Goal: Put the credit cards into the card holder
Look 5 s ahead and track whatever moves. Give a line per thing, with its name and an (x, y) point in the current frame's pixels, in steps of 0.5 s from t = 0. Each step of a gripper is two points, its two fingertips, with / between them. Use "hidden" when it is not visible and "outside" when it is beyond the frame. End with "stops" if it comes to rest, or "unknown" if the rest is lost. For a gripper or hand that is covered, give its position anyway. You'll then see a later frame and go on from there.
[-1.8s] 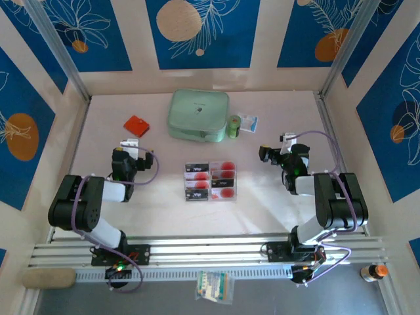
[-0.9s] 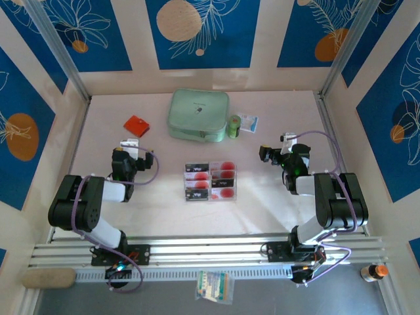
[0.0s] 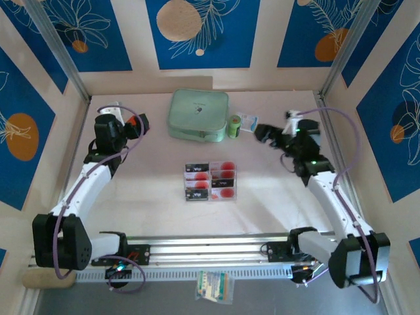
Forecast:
clear tray of credit cards: (210, 181) (210, 181) (215, 178) (235, 165) (248, 157) stops
robot's left gripper: (118, 123)/(141, 117) (121, 130)/(142, 122) (113, 129)/(136, 119) (115, 130)/(137, 121) (118, 140)/(140, 131) (130, 150)/(147, 138) (134, 146)/(142, 135) (133, 136)/(139, 127) (130, 120)/(139, 115) (141, 128)/(153, 131) (140, 129)/(150, 133)
robot's right gripper: (258, 127)/(276, 131) (174, 204)/(189, 192) (166, 213)/(179, 201) (191, 188)/(206, 180) (194, 174)/(209, 167) (201, 165)/(217, 163) (208, 171)/(222, 172) stops

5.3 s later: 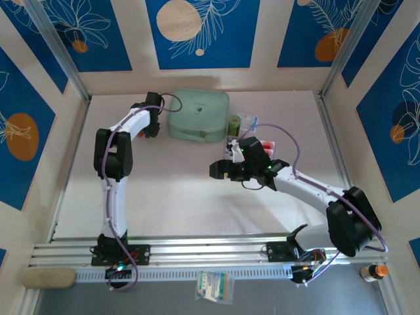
red card holder: (136, 126) (137, 126) (138, 126) (139, 130) (152, 149) (177, 181) (184, 188) (184, 188) (184, 188) (183, 187) (186, 174)
robot's left gripper: (140, 130)/(149, 133) (139, 128)/(147, 131) (140, 130)/(143, 132) (139, 133)/(139, 133) (157, 152)/(157, 152) (183, 186)/(183, 186) (173, 175)/(193, 183) (156, 167)/(179, 164) (157, 166)/(179, 163) (158, 167)/(180, 164) (157, 165)/(178, 158)
robot's right gripper: (210, 172)/(223, 173) (210, 172)/(223, 173) (211, 172)/(223, 173) (210, 172)/(223, 173) (210, 175)/(222, 176) (217, 180)/(230, 183) (217, 183)/(228, 186) (197, 191)/(207, 194) (193, 192)/(200, 195) (192, 191)/(195, 192) (195, 180)/(195, 180)

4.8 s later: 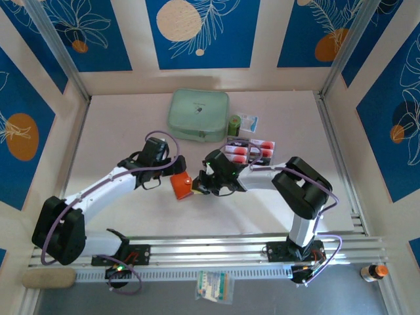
red card holder: (182, 186) (194, 156) (191, 152) (189, 149) (188, 147) (186, 153) (185, 154) (184, 156) (183, 152) (182, 146) (182, 141)
robot's left gripper: (158, 168)/(180, 164) (167, 155)/(183, 143) (177, 144)/(185, 130) (183, 139)/(187, 129) (185, 135)/(186, 134) (184, 141)/(185, 140) (183, 142)/(184, 141) (182, 144)/(183, 143) (183, 146)/(184, 145) (182, 142)/(182, 141) (175, 131)/(174, 130)
robot's right gripper: (193, 188)/(193, 188) (202, 161)/(202, 161) (201, 153)/(201, 153) (197, 150)/(197, 150) (198, 155)/(199, 157) (210, 154)/(216, 157) (188, 153)/(200, 153) (190, 155)/(198, 154) (199, 160)/(199, 160) (217, 169)/(220, 170) (202, 148)/(208, 153)

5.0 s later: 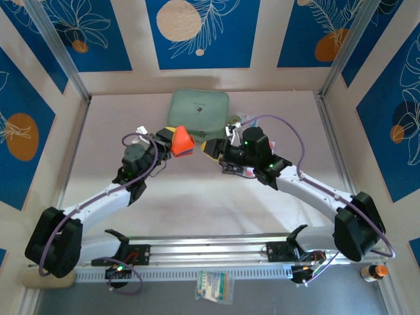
red card holder: (182, 141) (184, 139) (186, 138) (192, 142) (198, 147) (204, 151) (203, 164) (205, 166) (207, 168) (207, 175) (208, 182)
robot's left gripper: (175, 131)/(174, 130) (175, 126)/(175, 125) (178, 127)/(178, 126) (182, 129)/(182, 128) (188, 130)/(187, 127) (176, 139)/(187, 127) (183, 145)/(205, 140) (182, 152)/(205, 150) (175, 156)/(198, 155) (167, 169)/(190, 171) (165, 172)/(188, 177)
robot's right gripper: (202, 148)/(207, 152) (190, 146)/(194, 151) (193, 143)/(197, 148) (197, 139)/(199, 143) (197, 143)/(197, 143) (210, 155)/(210, 155) (209, 168)/(209, 168) (209, 167)/(209, 167) (213, 167)/(213, 167) (218, 174)/(219, 174) (215, 184)/(216, 185)

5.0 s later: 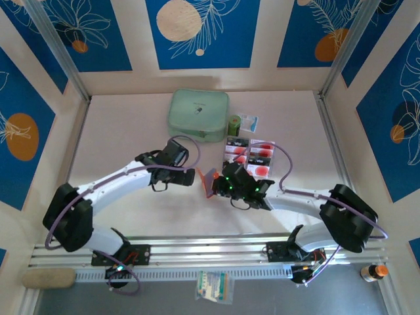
red card holder: (208, 182) (205, 182) (202, 181) (198, 184) (195, 186) (195, 187) (196, 187) (195, 187) (194, 187) stops
robot's left gripper: (165, 172)/(188, 177) (173, 164)/(196, 167) (175, 174)/(197, 178) (167, 178)/(188, 185) (163, 177)/(184, 186) (163, 177)/(184, 186) (163, 173)/(185, 181) (163, 173)/(185, 181) (162, 177)/(184, 184) (160, 181)/(182, 188) (160, 181)/(182, 188)
robot's right gripper: (215, 184)/(216, 184) (212, 186)/(212, 186) (212, 181)/(212, 181) (212, 186)/(212, 187) (205, 190)/(211, 192) (215, 184)/(225, 187) (208, 180)/(219, 181) (215, 185)/(222, 186) (218, 184)/(218, 184) stops

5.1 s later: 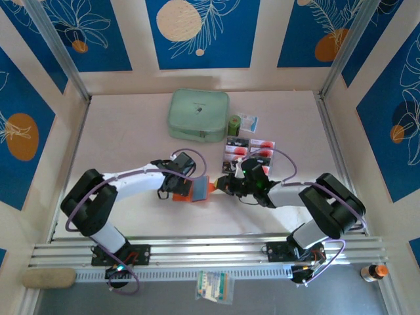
robot's left gripper: (161, 181)/(183, 188) (176, 171)/(199, 173) (187, 184)/(207, 181) (185, 190)/(205, 189) (185, 187)/(205, 187) (185, 184)/(205, 185) (181, 188)/(202, 190) (180, 189)/(201, 191) (181, 189)/(195, 191) stops
robot's right gripper: (216, 184)/(216, 184) (217, 186)/(217, 186) (218, 186)/(218, 186) (220, 190)/(220, 190) (220, 181)/(224, 182) (213, 178)/(215, 178) (209, 185)/(210, 185) (207, 185)/(207, 185) (204, 186)/(204, 186) (201, 180)/(207, 182) (200, 182)/(207, 184)

